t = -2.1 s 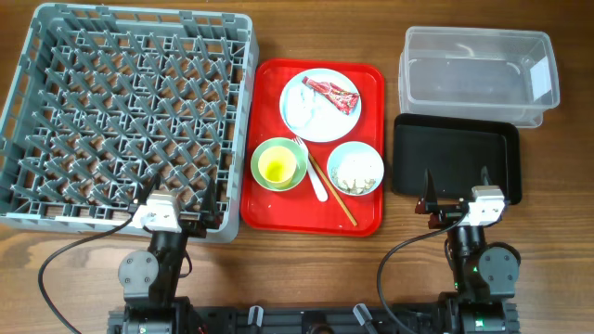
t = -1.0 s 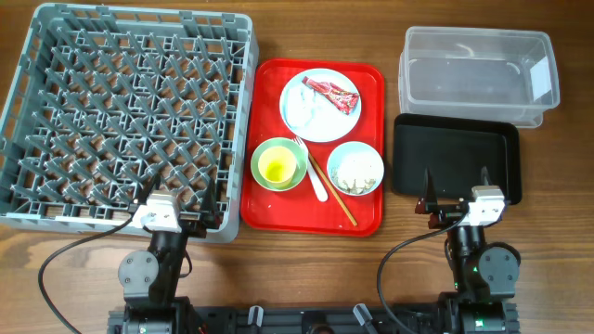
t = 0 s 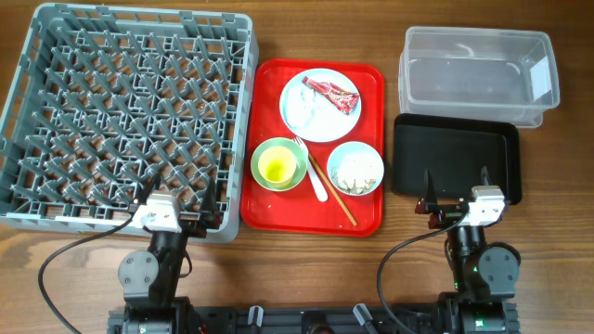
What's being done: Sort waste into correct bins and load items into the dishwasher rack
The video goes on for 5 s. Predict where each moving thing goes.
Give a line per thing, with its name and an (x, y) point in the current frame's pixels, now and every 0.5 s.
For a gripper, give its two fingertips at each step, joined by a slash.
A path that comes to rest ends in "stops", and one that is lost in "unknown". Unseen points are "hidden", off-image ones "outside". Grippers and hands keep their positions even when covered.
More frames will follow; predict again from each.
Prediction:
robot's left gripper: (161, 174)/(210, 179) (161, 174)/(210, 179) (162, 178)/(210, 181) (157, 168)/(207, 167) (160, 156)/(209, 153) stops
robot's right gripper: (429, 170)/(481, 168) (428, 170)/(481, 168) (429, 168)/(480, 167) (419, 135)/(468, 131) (413, 98)/(461, 95) (392, 89)/(437, 87) (324, 55)/(372, 47) (291, 103)/(325, 101) (295, 110)/(320, 113) (308, 113)/(308, 113) (379, 44)/(379, 44)

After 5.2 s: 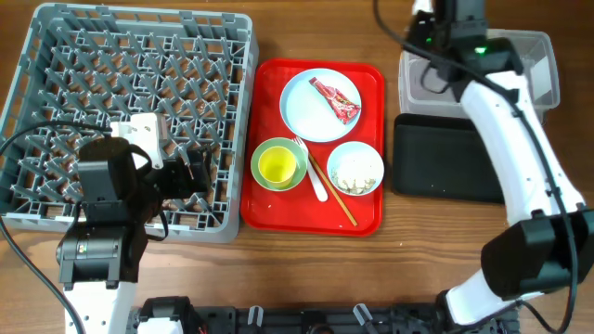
red wrapper: (336, 100) (336, 100) (336, 100) (336, 100) (338, 99) (370, 65) (425, 40) (439, 77) hidden hidden (448, 73)
robot's right gripper: (429, 31)/(432, 32) (429, 22)/(462, 34) (330, 69)/(361, 60) (322, 103)/(350, 94) (332, 109)/(345, 106) (343, 102)/(343, 102) (441, 39)/(460, 48) (420, 48)/(461, 68) (407, 102)/(449, 116) (355, 125)/(399, 130) (338, 148)/(380, 151)

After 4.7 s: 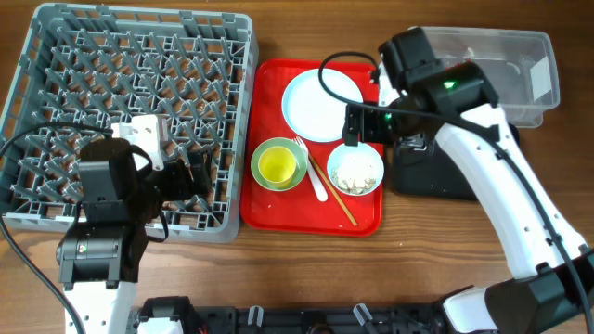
light blue bowl: (355, 168) (355, 168) (355, 168) (355, 168) (355, 168) (355, 168) (355, 168) (355, 165) (361, 155) (397, 140) (411, 139)
rice and food scraps: (355, 173) (355, 173) (355, 173) hidden hidden hidden hidden hidden hidden (415, 140) (418, 146)
robot's right gripper: (345, 136)/(388, 139) (333, 157)/(373, 159) (321, 165)/(349, 165) (322, 169)/(345, 168) (322, 171)/(340, 171) (320, 163)/(339, 163) (322, 172)/(330, 171) (327, 170)/(328, 170) (327, 142)/(328, 142) (376, 117)/(377, 117) (399, 126)/(399, 126)

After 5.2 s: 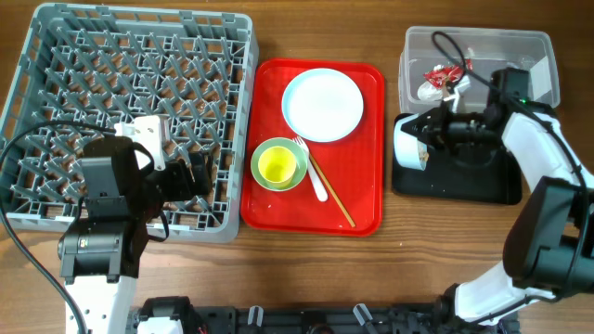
light blue bowl: (411, 143) (424, 137) (445, 132) (442, 143) (435, 147) (395, 112) (333, 103) (322, 105) stops
rice and food scraps: (420, 150) (433, 156) (446, 156) stops
robot's right gripper: (404, 128)/(404, 128) (430, 118)/(430, 118) (458, 111)/(458, 112) (455, 117)/(454, 117) (447, 132)/(447, 133) (379, 107)/(379, 107) (306, 97)/(307, 96) (303, 115)/(304, 115) (293, 124)/(309, 118) (285, 147)/(301, 142) (289, 163)/(290, 163)

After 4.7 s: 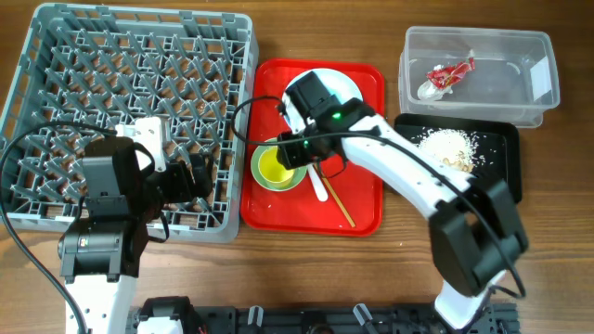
yellow cup: (278, 165) (286, 155) (314, 95) (300, 93) (295, 98) (285, 103) (279, 107) (279, 107) (278, 108) (246, 99) (187, 111)
robot's left gripper: (162, 161)/(210, 157) (162, 161)/(210, 157) (187, 129)/(229, 129) (239, 86)/(257, 103) (264, 91)/(277, 114) (271, 95)/(283, 118) (274, 97)/(281, 116) (274, 98)/(281, 115) (275, 99)/(281, 115) (236, 94)/(246, 103) (174, 115)/(191, 109)
robot's right gripper: (281, 159)/(294, 156) (297, 157)/(298, 157) (326, 100)/(326, 100) (304, 98)/(304, 98) (296, 105)/(296, 105) (279, 114)/(279, 114) (279, 114)/(279, 114) (279, 114)/(279, 114) (278, 113)/(279, 115) (298, 94)/(306, 102) (345, 114)/(364, 119)

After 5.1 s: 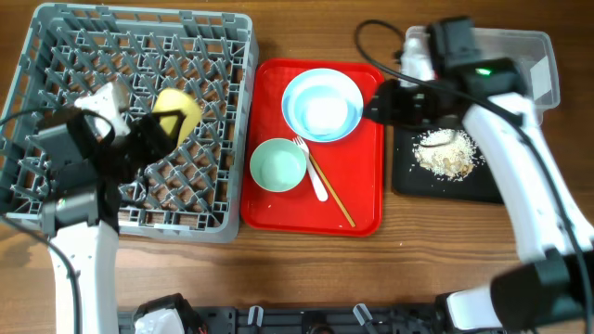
yellow cup: (175, 115) (139, 155) (144, 170) (149, 172) (154, 175) (153, 173) stops
green bowl: (278, 165) (278, 165) (278, 165) (278, 165) (278, 165) (278, 165) (278, 165) (278, 166) (277, 159) (260, 136) (218, 106)
robot's left gripper: (161, 125)/(180, 116) (125, 167)/(147, 151) (130, 175)/(151, 160) (134, 180)/(155, 165) (118, 164)/(157, 136) (184, 129)/(228, 116) (269, 142)/(311, 148) (294, 176)/(315, 182) (302, 176)/(302, 176) (290, 124)/(290, 124) (213, 69)/(213, 69)
robot's right gripper: (365, 113)/(385, 118) (407, 119)/(430, 122) (408, 120)/(432, 122) (408, 124)/(432, 126) (407, 126)/(433, 129) (397, 126)/(445, 129) (407, 121)/(456, 135) (407, 124)/(456, 138) stops

